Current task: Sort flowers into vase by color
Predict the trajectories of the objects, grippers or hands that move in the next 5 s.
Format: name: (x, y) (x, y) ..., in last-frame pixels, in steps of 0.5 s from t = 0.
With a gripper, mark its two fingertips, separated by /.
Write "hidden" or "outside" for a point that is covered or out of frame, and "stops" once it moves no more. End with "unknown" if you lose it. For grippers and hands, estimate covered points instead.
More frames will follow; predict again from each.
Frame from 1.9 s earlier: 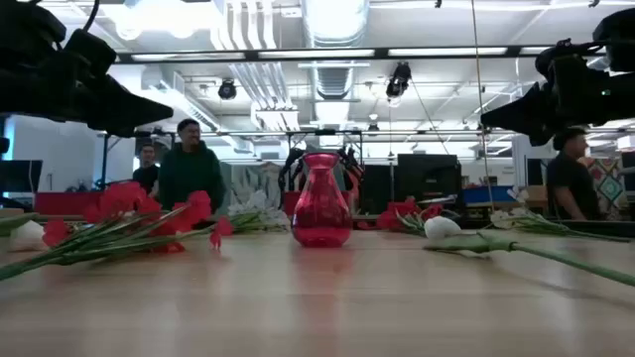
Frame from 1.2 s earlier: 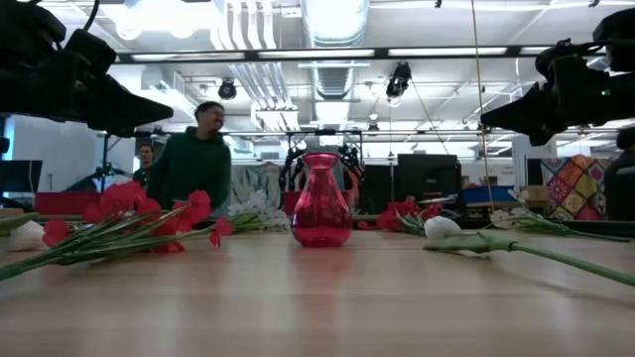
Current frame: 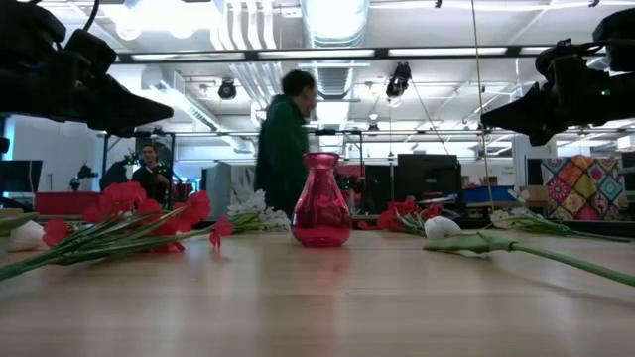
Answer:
small white flower sprig: (538, 221) (538, 221) (538, 221) (538, 221) (538, 221) (538, 221) (538, 221) (538, 221) (538, 221) (528, 206) (449, 122)
robot's right gripper: (481, 129)/(481, 129) (481, 129)/(481, 129) (477, 108)/(477, 108) (475, 175)/(478, 179) (445, 176)/(456, 185) (414, 207)/(430, 213) (440, 197)/(455, 199) (517, 203)/(533, 201) (533, 230)/(556, 226) (536, 224)/(538, 224) (428, 123)/(429, 124)

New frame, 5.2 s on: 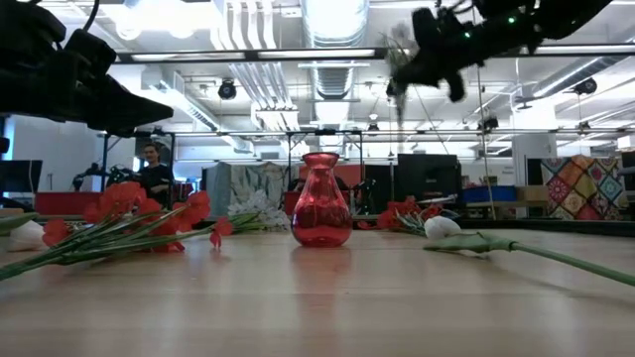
small white flower sprig: (399, 69) (347, 61) (329, 87) (320, 115) (318, 130) (319, 137) stops
robot's left gripper: (169, 114)/(169, 114) (169, 114)/(169, 114) (169, 114)/(169, 114) (169, 114)/(169, 114) (169, 114)/(169, 114) (169, 114)/(169, 114) (169, 114)/(169, 114) (169, 114)/(169, 114) (170, 109)/(170, 109) (178, 138)/(178, 138) (194, 177)/(198, 176)
robot's right gripper: (389, 77)/(389, 78) (342, 59)/(343, 60) (327, 85)/(327, 85) (314, 112)/(315, 113) (314, 124)/(314, 124) (320, 135)/(320, 135) (319, 131)/(327, 133) (333, 126)/(340, 127) (373, 153)/(374, 153) (404, 156)/(404, 156) (407, 156)/(407, 156)

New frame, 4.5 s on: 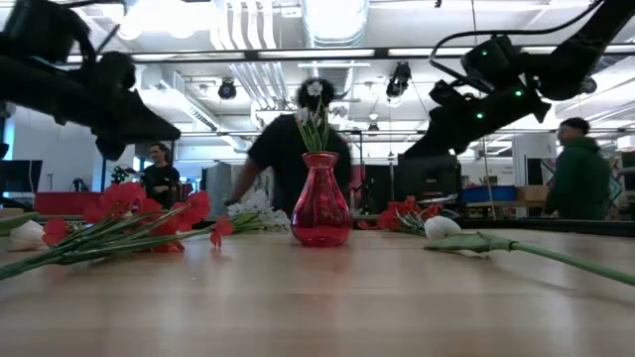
large white flower bunch: (248, 217) (248, 217) (248, 217) (248, 217) (250, 205) (242, 152) (254, 69) (284, 40) (297, 40) (302, 40) (321, 32)
robot's left gripper: (178, 138)/(178, 138) (194, 177)/(198, 176) (213, 204)/(223, 204) (222, 230)/(231, 230) (224, 216)/(224, 216) (223, 165)/(223, 165) (242, 80)/(242, 80) (277, 46)/(277, 46) (299, 48)/(299, 48) (299, 47)/(299, 46) (289, 73)/(290, 65)
robot's right gripper: (404, 156)/(404, 156) (407, 156)/(407, 156) (408, 158)/(408, 158) (408, 159)/(408, 159) (409, 161)/(410, 161) (391, 133)/(391, 133) (374, 91)/(374, 95) (328, 49)/(330, 64) (292, 31)/(296, 47) (293, 27)/(294, 32) (308, 28)/(308, 29)

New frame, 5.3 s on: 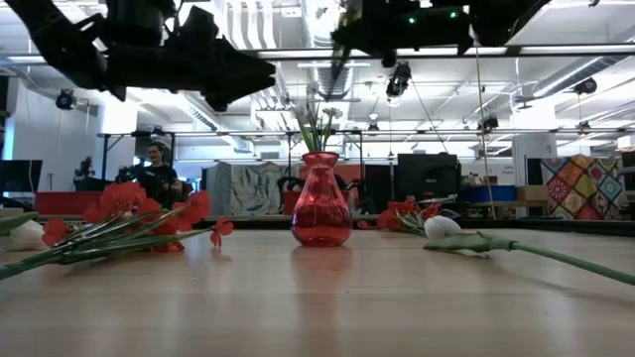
large white flower bunch: (348, 24) (360, 55) (337, 88) (327, 107) (326, 108) (326, 119) (325, 129) stops
robot's left gripper: (271, 80)/(271, 71) (249, 85)/(250, 76) (251, 92)/(252, 85) (251, 94)/(252, 87) (251, 94)/(252, 87) (251, 95)/(252, 87) (251, 95)/(252, 87) (252, 90)/(250, 83) (248, 132)/(248, 132) (183, 183)/(183, 183) (100, 196)/(109, 193)
robot's right gripper: (334, 37)/(334, 38) (350, 64)/(350, 65) (328, 89)/(328, 89) (315, 103)/(319, 104) (317, 96)/(326, 99) (320, 105)/(329, 110) (327, 105)/(343, 111) (349, 80)/(361, 86) (383, 98)/(383, 99) (402, 140)/(402, 140) (407, 149)/(408, 149)

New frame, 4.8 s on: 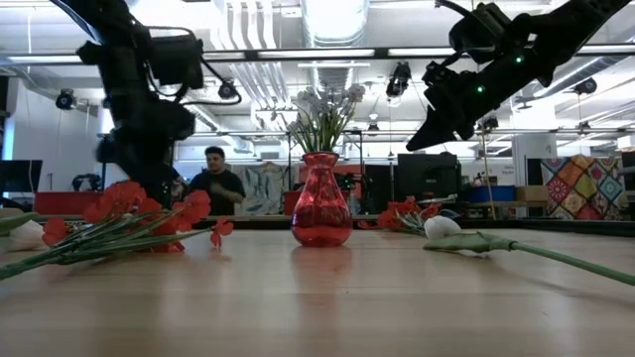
white tulip: (18, 233) (18, 233) (18, 233) (18, 233) (18, 234) (27, 225) (86, 173) (157, 110) (227, 47) (251, 35) (264, 35)
red flower bunch: (127, 228) (127, 228) (127, 228) (127, 228) (127, 228) (141, 229) (148, 229) (153, 230) stops
robot's left gripper: (145, 197)/(150, 194) (43, 184)/(58, 179) outside outside outside outside (85, 117)/(85, 117) (153, 44)/(153, 44) (234, 23)/(234, 23) (264, 16)/(264, 16) (267, 6)/(267, 6)
robot's right gripper: (407, 148)/(407, 148) (407, 149)/(408, 149) (408, 153)/(408, 153) (406, 151)/(406, 151) (406, 151)/(406, 151) (407, 154)/(408, 154) (394, 131)/(394, 131) (370, 60)/(368, 65) (314, 63)/(314, 74) (276, 36)/(279, 46) (261, 33)/(263, 38)

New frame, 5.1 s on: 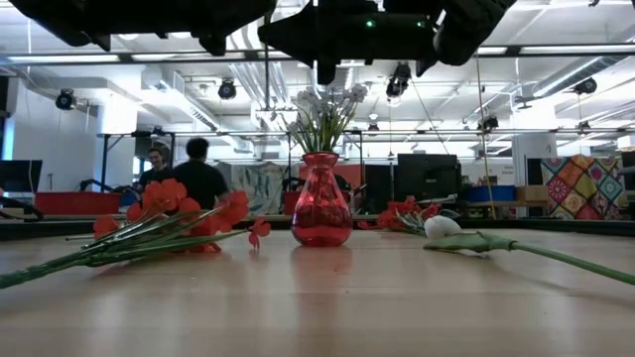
white tulip: (267, 35) (291, 40) (310, 50) (310, 75) (304, 102) (302, 125) stops
robot's left gripper: (267, 6)/(267, 6) (255, 29)/(256, 24) (230, 60)/(229, 52) (229, 59)/(229, 52) (229, 60)/(229, 53) (229, 64)/(229, 57) (229, 66)/(230, 59) (229, 67)/(230, 61) (229, 75)/(230, 70) (227, 86)/(227, 81) (227, 88)/(227, 84)
robot's right gripper: (260, 35)/(261, 37) (285, 52)/(286, 52) (310, 57)/(310, 57) (306, 81)/(306, 81) (302, 107)/(302, 107) (299, 120)/(305, 121) (301, 102)/(311, 104) (298, 76)/(303, 77) (294, 72)/(294, 72) (358, 107)/(358, 107) (418, 151)/(426, 156)

